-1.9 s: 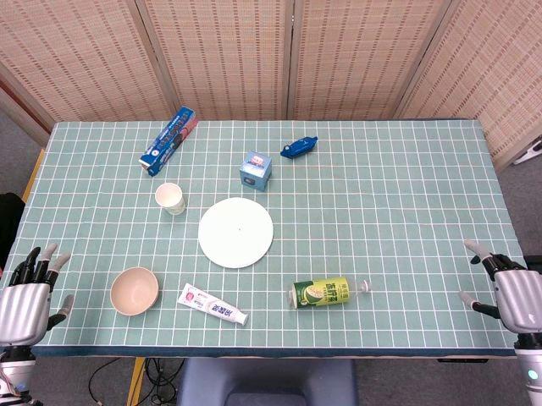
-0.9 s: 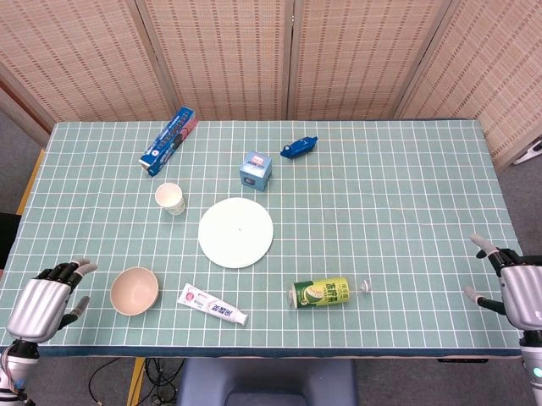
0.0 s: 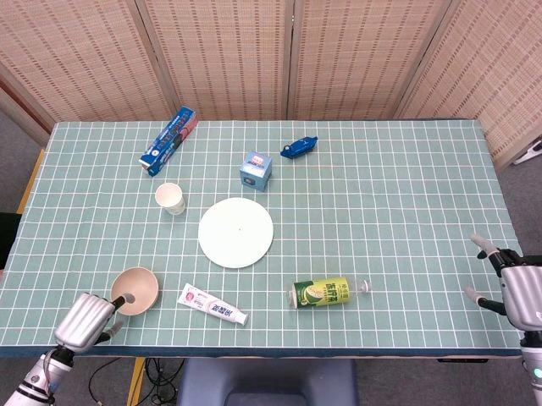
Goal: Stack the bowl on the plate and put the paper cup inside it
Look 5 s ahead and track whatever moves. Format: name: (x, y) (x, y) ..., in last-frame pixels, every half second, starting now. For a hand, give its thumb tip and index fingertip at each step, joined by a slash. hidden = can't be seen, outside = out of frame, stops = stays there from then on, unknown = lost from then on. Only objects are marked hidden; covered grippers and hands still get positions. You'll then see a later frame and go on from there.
pink bowl: (135, 291) (135, 291) (135, 291) (137, 288) (145, 287) (177, 258) (218, 245) (235, 232) (235, 227) stops
left hand: (121, 323)/(133, 299) (128, 326)/(139, 304) (130, 318)/(139, 304) (131, 315)/(135, 308) (132, 311)/(136, 305) (163, 282)/(166, 276) (202, 267)/(206, 261) (220, 253)/(224, 246) (219, 248)/(231, 230) (194, 239)/(208, 211) (181, 227)/(195, 189)
right hand: (466, 289)/(473, 237) (469, 290)/(476, 239) (472, 291)/(478, 239) (472, 291)/(478, 239) (473, 291)/(480, 239) (473, 290)/(480, 239) (479, 293)/(487, 241) (486, 296)/(494, 243) stops

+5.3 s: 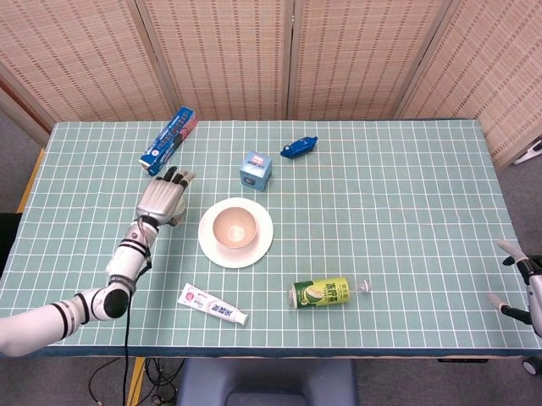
white paper cup: (170, 198) (170, 198) (170, 198) (171, 199) (177, 200) (206, 211) (234, 222) stops
left hand: (180, 219)/(194, 174) (180, 216)/(191, 175) (178, 214)/(186, 178) (177, 213)/(182, 182) (181, 213)/(188, 184) (207, 222)/(218, 194) (233, 232)/(247, 205) (236, 237)/(250, 211) (236, 242)/(254, 211) (212, 235)/(229, 195) (148, 240)/(155, 198)
right hand: (489, 295)/(498, 243) (491, 295)/(501, 242) (491, 294)/(501, 242) (490, 293)/(500, 242) (489, 293)/(498, 241) (489, 293)/(498, 241) (492, 295)/(502, 243) (495, 296)/(506, 244) (497, 296)/(508, 244) (497, 296)/(509, 243) (490, 295)/(498, 243)

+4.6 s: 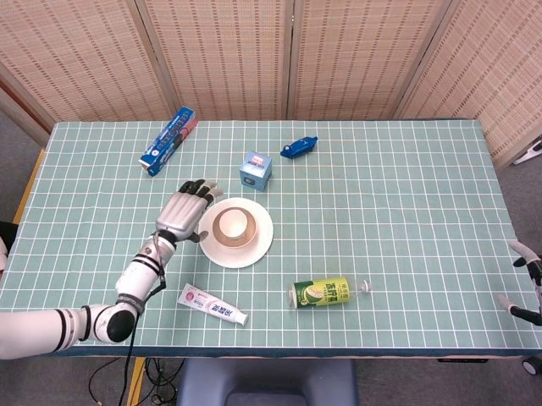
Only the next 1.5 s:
left hand: (207, 233)/(222, 192) (134, 242)/(138, 200) (105, 271)/(105, 228) (82, 293)/(79, 250)
right hand: (497, 296)/(509, 243) (489, 295)/(495, 243) (475, 299)/(480, 247) (465, 302)/(467, 251)

